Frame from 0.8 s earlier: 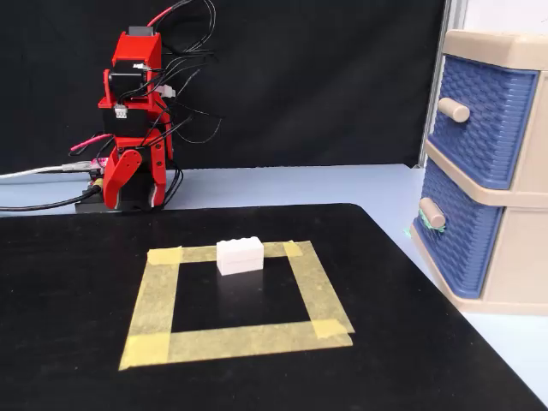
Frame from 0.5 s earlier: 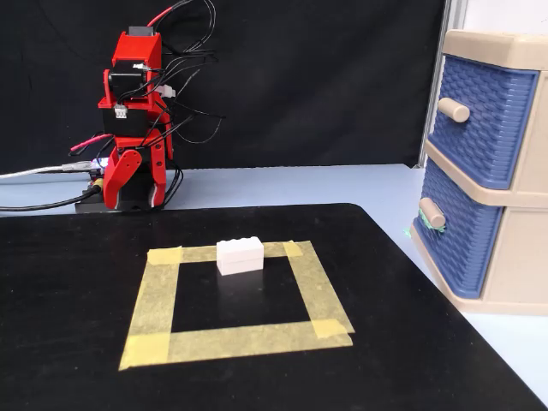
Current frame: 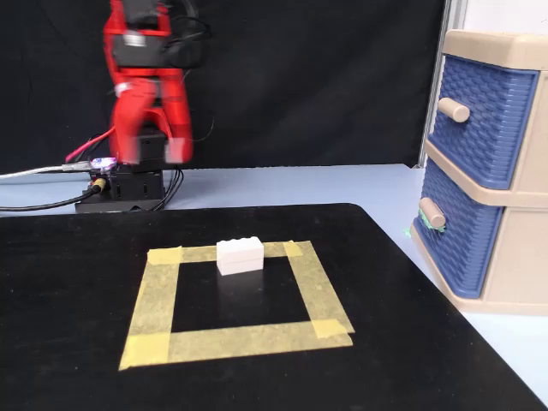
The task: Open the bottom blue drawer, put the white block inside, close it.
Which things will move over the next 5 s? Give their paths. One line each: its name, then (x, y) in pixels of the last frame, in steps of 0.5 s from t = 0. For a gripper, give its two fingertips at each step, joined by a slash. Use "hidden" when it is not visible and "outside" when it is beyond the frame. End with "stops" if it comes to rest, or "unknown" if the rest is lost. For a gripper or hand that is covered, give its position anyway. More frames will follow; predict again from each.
white block: (240, 256) (240, 256) (240, 256) (240, 256) (240, 256) (240, 256) (240, 256) (240, 256) (240, 256) (239, 241) (238, 226)
blue drawer with green-marked handle: (502, 223) (502, 223) (502, 223) (503, 223) (465, 222) (426, 221) stops
red robot gripper: (178, 161)/(128, 163) (316, 196)/(289, 224) (401, 205)/(384, 245) (432, 202)/(418, 239) (399, 202)/(388, 231) (340, 181)/(321, 201) (297, 150)/(262, 163) (277, 205)/(248, 200) (256, 259)/(235, 238) (253, 251)/(232, 231) (250, 242)/(230, 223)

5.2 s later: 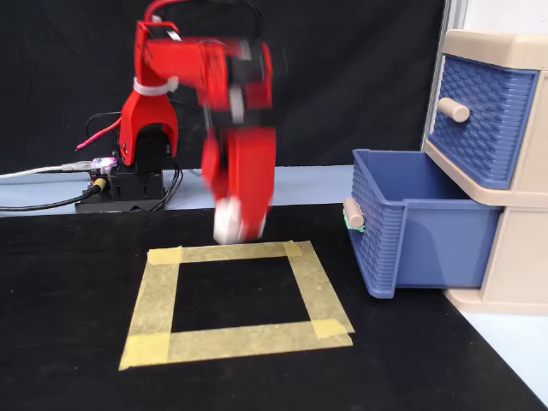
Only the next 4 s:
white block: (238, 220) (366, 114) (397, 140) hidden hidden hidden hidden hidden hidden
blue drawer with green-marked handle: (425, 221) (425, 221) (425, 221) (428, 221) (455, 221) (501, 223) stops
red robot gripper: (249, 239)/(229, 220) (386, 112)/(354, 131) (405, 127)/(370, 146) (364, 109)/(318, 128) (385, 200)/(339, 210) (411, 182)/(367, 200) (297, 138)/(250, 146) (159, 196)/(112, 195) (160, 201)/(116, 201)

